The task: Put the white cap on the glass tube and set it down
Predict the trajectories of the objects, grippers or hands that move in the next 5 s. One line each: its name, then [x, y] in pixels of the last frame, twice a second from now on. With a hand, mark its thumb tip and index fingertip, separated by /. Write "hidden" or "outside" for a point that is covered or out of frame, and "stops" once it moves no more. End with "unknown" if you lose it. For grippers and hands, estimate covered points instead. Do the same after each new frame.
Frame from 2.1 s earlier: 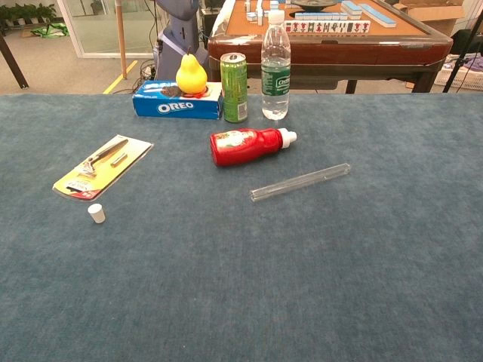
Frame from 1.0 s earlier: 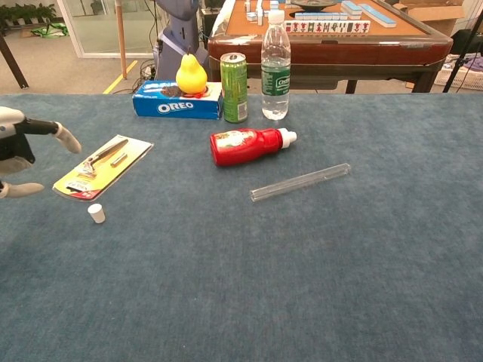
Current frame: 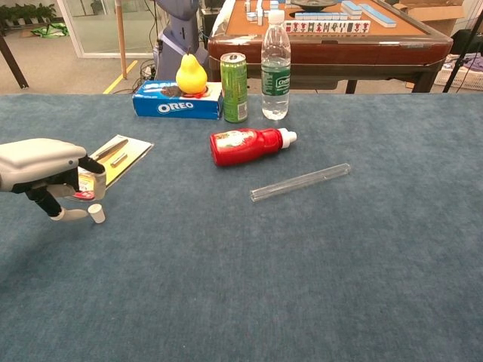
white cap: [97, 213] [97, 213] [96, 213] [95, 213] [79, 199] [33, 174] [7, 173] [3, 181] [1, 185] [1, 189] [1, 190]
left robot hand: [86, 213]/[99, 198] [92, 216]/[102, 202] [92, 218]/[100, 205] [92, 218]/[99, 205] [76, 204]/[82, 192] [28, 180]/[35, 166] [3, 178]/[8, 165] [0, 186]/[2, 173] [0, 189]/[0, 176] [0, 193]/[0, 180] [0, 195]/[0, 181]
right robot hand: outside outside outside outside outside outside [355, 171]/[340, 156] [309, 183]/[296, 168] [302, 188]/[291, 175] [298, 188]/[291, 179] [295, 188]/[288, 180]

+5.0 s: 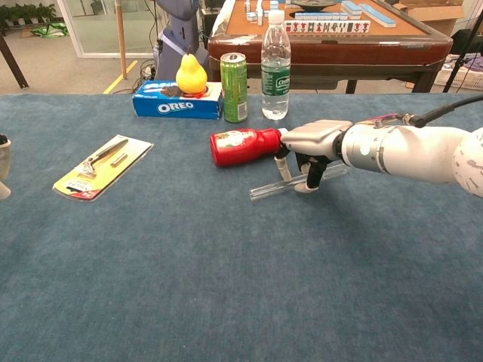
white cap: [1, 190] [27, 141] [88, 62] [143, 26] [175, 29] [186, 38] [192, 47] [194, 51] [195, 62] [199, 130] [209, 192]
clear glass tube: [300, 182] [290, 163] [272, 128] [253, 103] [234, 100] [231, 101] [228, 102] [223, 101] [230, 103] [254, 132] [263, 174]
left robot hand: [0, 195]/[0, 181] [23, 146]/[27, 132] [82, 66]/[89, 50] [138, 31]/[144, 12] [171, 35]/[178, 16] [182, 43]/[189, 24] [187, 52]/[195, 35] [193, 58]/[199, 42] [179, 58]/[196, 14] [117, 63]/[132, 0] [56, 79]/[85, 0]
right robot hand: [295, 188]/[288, 180] [288, 168]/[281, 159] [273, 133]/[266, 123] [256, 110]/[249, 101] [237, 107]/[231, 97] [234, 109]/[228, 98] [230, 109]/[224, 98] [226, 107]/[218, 96] [233, 109]/[226, 99] [253, 137]/[245, 128] [260, 179]/[253, 171]

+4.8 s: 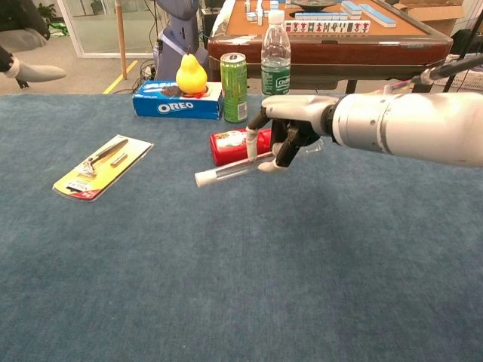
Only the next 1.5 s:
white cap: [206, 178] [213, 212] stops
clear glass tube: [262, 161] [264, 192] [266, 201] [266, 201]
left robot hand: [65, 73]/[88, 0] [42, 87]/[82, 0] [30, 101]/[70, 17] [0, 128]/[30, 42]
right robot hand: [259, 167]/[252, 159] [261, 198]/[255, 189] [276, 193]/[267, 176] [334, 134]/[325, 116]

